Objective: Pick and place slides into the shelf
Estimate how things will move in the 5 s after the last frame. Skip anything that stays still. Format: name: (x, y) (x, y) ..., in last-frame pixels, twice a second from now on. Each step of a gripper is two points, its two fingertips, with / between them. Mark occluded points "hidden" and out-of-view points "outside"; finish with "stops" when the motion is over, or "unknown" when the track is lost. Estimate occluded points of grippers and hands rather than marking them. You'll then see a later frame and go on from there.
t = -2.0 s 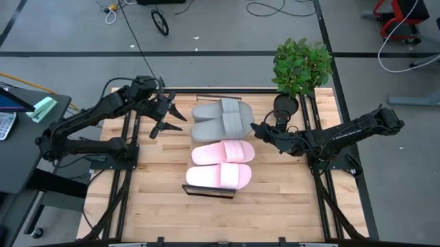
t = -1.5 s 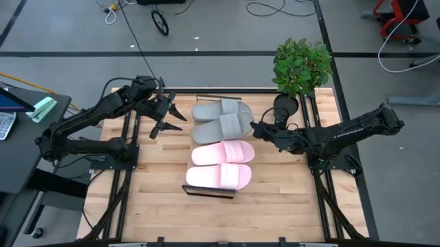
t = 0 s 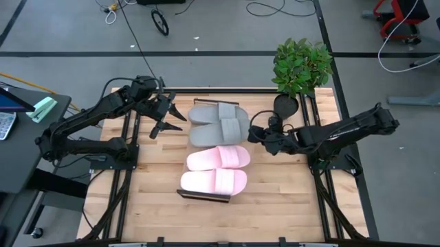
gray slide sandal: (220, 133) (224, 132) (227, 132) (223, 132) (213, 128) (207, 133) (200, 137) (201, 142) stops
robot's right gripper: (249, 130)/(250, 131) (251, 127)/(252, 127) (255, 130)/(255, 130) (254, 129)/(254, 129) (239, 124)/(239, 124) (227, 131)/(227, 131) (227, 134)/(227, 134) (231, 139)/(231, 139) (231, 142)/(231, 142) (229, 144)/(233, 144) (232, 140)/(236, 140)

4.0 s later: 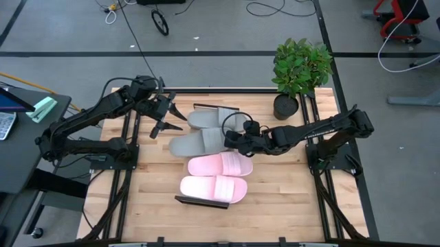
gray slide sandal: (200, 142) (201, 143) (202, 144) (202, 144) (202, 145) (205, 146) (207, 146) (210, 146) stops
gray slide sandal: (217, 119) (218, 120) (218, 120) (218, 120) (218, 120) (221, 121) (223, 121) (228, 122) stops
robot's right gripper: (231, 142)/(231, 142) (229, 144)/(233, 144) (232, 140)/(236, 140) (217, 130)/(218, 130) (210, 130)/(210, 130) (216, 138)/(216, 138) (219, 141)/(219, 141) (224, 136)/(224, 136) (235, 143)/(235, 143) stops

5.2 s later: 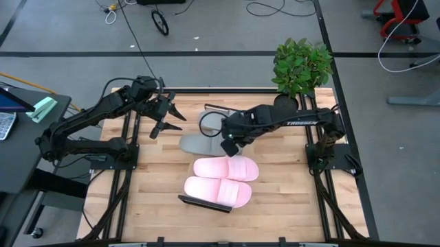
robot's left gripper: (186, 120)/(182, 129) (186, 121)/(182, 129) (185, 121)/(182, 130) (185, 121)/(182, 130) (186, 120)/(182, 129) (186, 120)/(182, 129) (186, 120)/(182, 129) (186, 120)/(182, 129) (186, 120)/(182, 129) (185, 122)/(181, 130) (183, 130)/(182, 132)
robot's right gripper: (238, 141)/(238, 141) (249, 141)/(249, 141) (261, 146)/(261, 146) (255, 146)/(255, 146) (247, 139)/(249, 140) (240, 141)/(243, 143) (242, 141)/(242, 141) (246, 143)/(246, 143) (247, 144)/(248, 145) (252, 152)/(253, 152) (257, 147)/(258, 147)

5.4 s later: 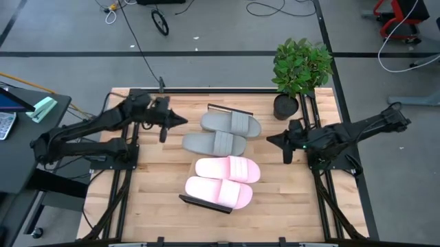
robot's left gripper: (188, 123)/(188, 123) (173, 129)/(173, 129) (172, 141)/(172, 141) (165, 138)/(165, 138) (167, 139)/(167, 139) (171, 143)/(171, 143) stops
robot's right gripper: (266, 139)/(266, 139) (266, 134)/(266, 134) (264, 135)/(264, 135) (263, 136)/(263, 136) (263, 137)/(263, 137) (263, 140)/(263, 140) (261, 145)/(261, 145) (270, 142)/(270, 142) (271, 140)/(271, 140) (274, 141)/(274, 141) (276, 141)/(276, 141)

